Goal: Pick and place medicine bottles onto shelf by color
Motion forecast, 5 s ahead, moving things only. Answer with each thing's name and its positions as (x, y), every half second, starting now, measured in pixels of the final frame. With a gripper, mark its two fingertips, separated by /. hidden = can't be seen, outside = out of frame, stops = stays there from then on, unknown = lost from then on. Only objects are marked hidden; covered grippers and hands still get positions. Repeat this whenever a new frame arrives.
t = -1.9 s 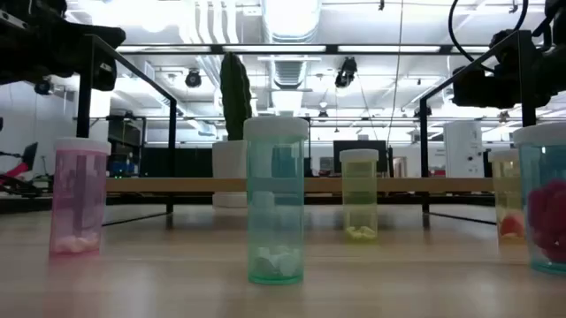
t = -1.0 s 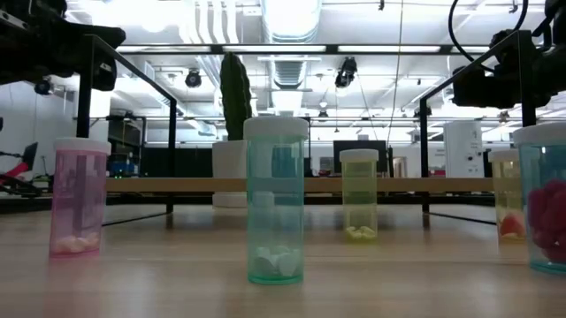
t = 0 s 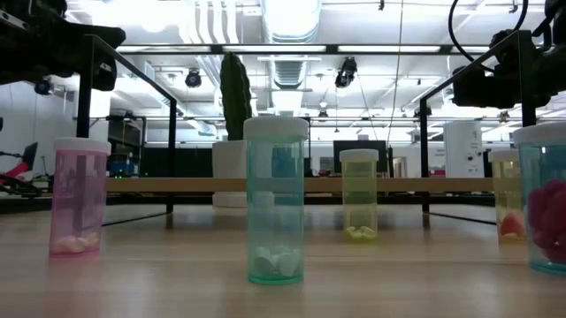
robot's left gripper: (123, 44)/(123, 44) (124, 44)/(123, 44) outside outside outside outside outside outside (110, 40)/(110, 40) (91, 91)/(86, 89) (88, 133)/(83, 132)
robot's right gripper: (455, 103)/(463, 102) (455, 103)/(463, 102) (455, 103)/(463, 102) (455, 103)/(463, 102) (445, 96)/(452, 100) (427, 35)/(426, 42) (428, 32)/(427, 39) (427, 1)/(426, 9) outside/(423, 2) stops

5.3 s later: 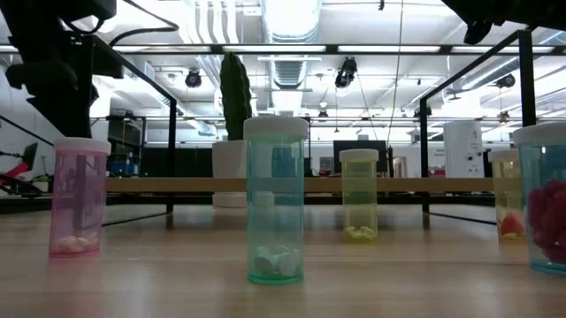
teal bottle with pink pills: hidden hidden hidden hidden hidden hidden (98, 181) (107, 145) (127, 94) (184, 64) (240, 71)
robot's left gripper: (88, 144)/(83, 144) (98, 152)/(97, 152) (105, 152)/(105, 154) (95, 168)/(92, 176) (96, 178)/(94, 188) (96, 184)/(95, 191) (99, 180)/(98, 184) (93, 148)/(95, 149) (117, 91)/(120, 90) (193, 40)/(198, 35) (241, 66)/(248, 60)

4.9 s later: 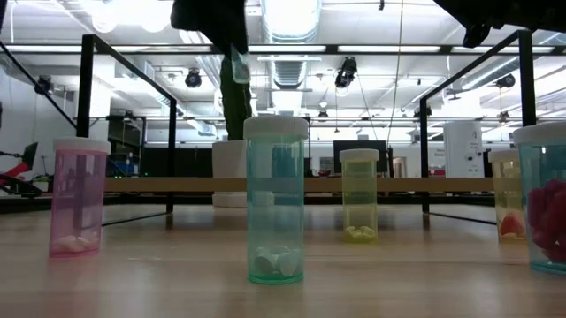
teal bottle with pink pills: (239, 61) (245, 113) (256, 148) (254, 149) (252, 151) stops
robot's left gripper: (236, 59)/(243, 54) (241, 108)/(249, 106) (251, 128)/(260, 125) (243, 147)/(251, 145) (244, 153)/(256, 150) (231, 133)/(243, 128) (236, 75)/(242, 64) outside outside outside outside
robot's right gripper: (424, 3)/(421, 11) (424, 4)/(421, 12) (424, 5)/(421, 13) (424, 5)/(421, 13) (424, 6)/(421, 13) (424, 5)/(421, 12) outside outside outside outside outside

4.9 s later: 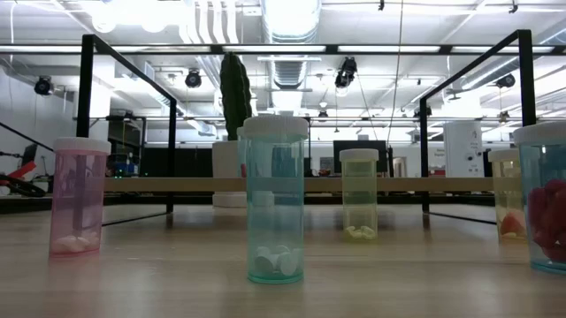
yellow bottle with pale pills: (360, 196) (360, 196) (360, 196) (360, 196) (360, 196) (343, 155) (327, 115) (315, 111) (319, 135) (323, 136) (334, 146)
robot's right gripper: outside outside (347, 28)/(338, 51) (364, 99)/(347, 109) (363, 160)/(350, 158) (360, 160)/(353, 159) (322, 67)/(320, 78) (316, 98)/(317, 101) (322, 121)/(323, 122) (323, 121)/(324, 122) (336, 120)/(338, 123)

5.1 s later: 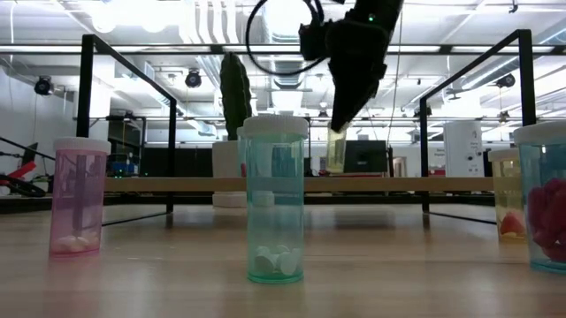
robot's right gripper: (337, 128)/(338, 130) (337, 135)/(339, 136) (337, 139)/(339, 140) (336, 135)/(339, 136) (325, 52)/(326, 64) outside outside outside outside/(364, 47) (277, 111)/(290, 111) (263, 139)/(280, 136)

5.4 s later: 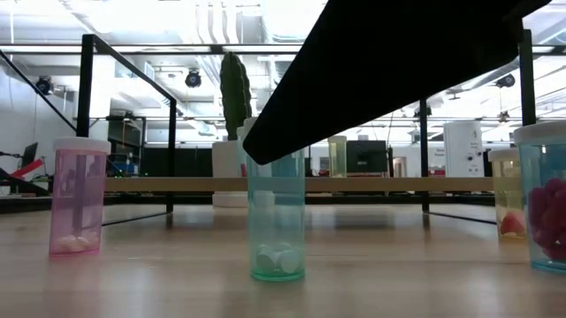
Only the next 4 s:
green bottle with white pills: (276, 198) (218, 116) (212, 99) (232, 119) (238, 139) (241, 145) stops
robot's right gripper: (265, 140)/(276, 139) (219, 67)/(237, 81) (200, 63)/(217, 72) (230, 94)/(242, 98) (236, 119)/(248, 121) (234, 121)/(251, 123) (234, 61)/(253, 71) outside outside

